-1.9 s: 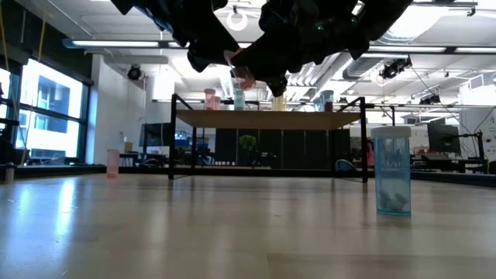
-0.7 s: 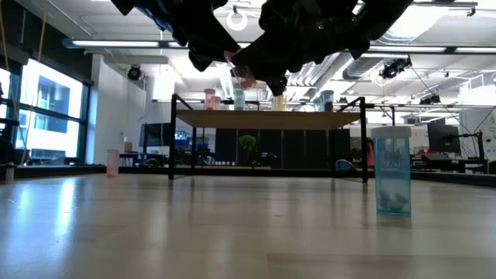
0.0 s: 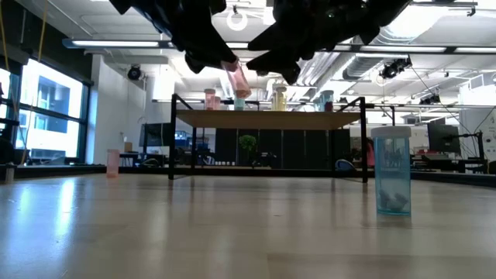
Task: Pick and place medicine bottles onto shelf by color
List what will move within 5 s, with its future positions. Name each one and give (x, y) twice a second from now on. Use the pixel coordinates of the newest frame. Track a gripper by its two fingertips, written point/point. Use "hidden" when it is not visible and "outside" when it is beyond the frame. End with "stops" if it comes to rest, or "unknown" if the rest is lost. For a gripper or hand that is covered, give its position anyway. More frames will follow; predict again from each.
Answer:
pink medicine bottle: (236, 77) (216, 67) (200, 59) (201, 66) (205, 78) (204, 96) stops
robot's left gripper: (235, 69)/(234, 62) (216, 62)/(216, 57) (202, 47)/(204, 44) (201, 59)/(203, 56) (205, 70)/(208, 68) (204, 87)/(206, 86) stops
robot's right gripper: (250, 49)/(248, 67) (270, 27)/(268, 44) (278, 23)/(276, 39) (280, 26)/(277, 42) stops

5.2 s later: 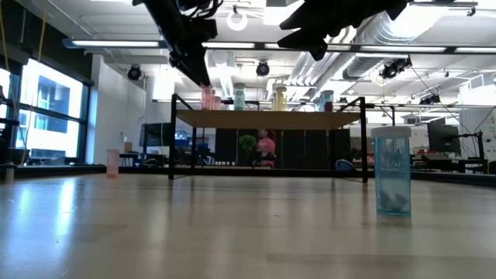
robot's left gripper: (204, 87)/(208, 85) (199, 69)/(203, 66) (196, 42)/(198, 33) (206, 47)/(206, 34) (214, 39)/(212, 22) (212, 47)/(209, 32) stops
robot's right gripper: (281, 29)/(279, 45) (281, 29)/(279, 45) (287, 26)/(284, 42) (321, 25)/(317, 42) (356, 50)/(355, 65) (381, 70)/(376, 82) (395, 90)/(387, 103) (386, 59)/(368, 78) (402, 86)/(373, 104) (411, 122)/(376, 137) (402, 121)/(367, 135)

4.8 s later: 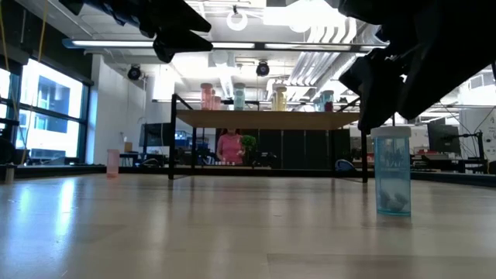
blue medicine bottle: (392, 170) (391, 170) (396, 170) (393, 162) (351, 81) (337, 30) (344, 10) (344, 27) (341, 52) (338, 77) (335, 85)
robot's right gripper: (403, 121)/(368, 135) (408, 145)/(371, 155) (401, 147)/(376, 154) (396, 141)/(377, 146) (348, 67)/(340, 74) (338, 8)/(334, 16) outside/(342, 2) (350, 8)/(352, 14) (343, 45)/(347, 50) (331, 74)/(335, 77) (329, 79)/(332, 83)

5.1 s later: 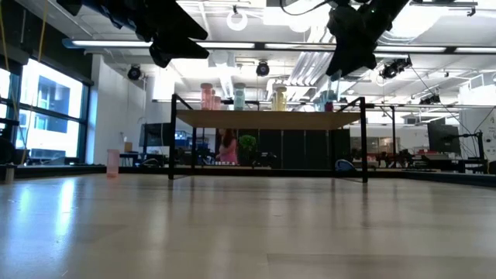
blue medicine bottle: (334, 86) (334, 95) (333, 97) stops
robot's left gripper: (208, 55)/(206, 38) (208, 55)/(206, 38) (208, 55)/(206, 39) (208, 55)/(206, 38) (208, 55)/(206, 38) (208, 55)/(206, 38) (208, 55)/(206, 38) (208, 55)/(206, 38) (208, 55)/(206, 38) (207, 56)/(205, 40) (169, 85)/(172, 79)
robot's right gripper: (328, 76)/(331, 81) (329, 87)/(332, 90) (327, 92)/(331, 95) (328, 92)/(332, 95) (328, 92)/(332, 96) (328, 93)/(334, 97) (324, 87)/(330, 92) (326, 60)/(331, 66) (346, 57)/(351, 66) (379, 86)/(385, 95) (386, 90)/(393, 99)

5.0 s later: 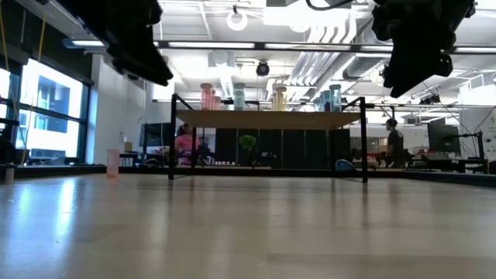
robot's left gripper: (169, 85)/(172, 79) (119, 102)/(130, 103) (91, 115)/(109, 116) (90, 137)/(109, 138) (93, 151)/(110, 152) (91, 160)/(108, 161) (95, 163)/(113, 163) (99, 161)/(117, 161) (102, 167)/(119, 167) (104, 171)/(121, 173) (106, 174)/(120, 176)
robot's right gripper: (386, 90)/(393, 99) (382, 90)/(389, 98) (380, 90)/(386, 97) (377, 88)/(384, 96) (372, 84)/(378, 93) (372, 85)/(376, 92) (368, 88)/(372, 94) (361, 84)/(367, 92) (359, 82)/(364, 90) (357, 78)/(362, 87) (357, 78)/(362, 87)

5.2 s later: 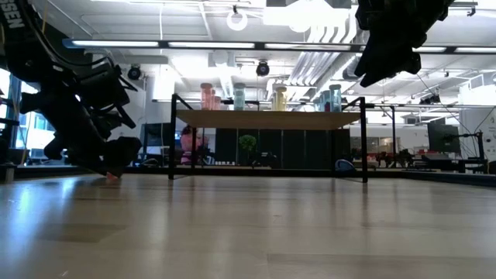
pink medicine bottle: (113, 163) (113, 163) (115, 163) (126, 161) (136, 148) (150, 114) (159, 86) (155, 86) (150, 86) (166, 61) (175, 47)
robot's left gripper: (107, 174)/(119, 176) (109, 174)/(116, 175) (111, 174)/(117, 175) (125, 173)/(130, 173) (135, 165)/(139, 164) (147, 144)/(148, 141) (166, 95)/(165, 91) (154, 94)/(153, 90) (152, 104)/(150, 102) (174, 80)/(173, 79) (187, 53)/(187, 51)
robot's right gripper: (357, 78)/(362, 87) (356, 78)/(362, 87) (354, 75)/(359, 85) (329, 46)/(332, 59) (326, 42)/(329, 55) (312, 6)/(312, 23) outside outside (239, 17)/(241, 26) (223, 26)/(226, 33) (228, 11)/(229, 18)

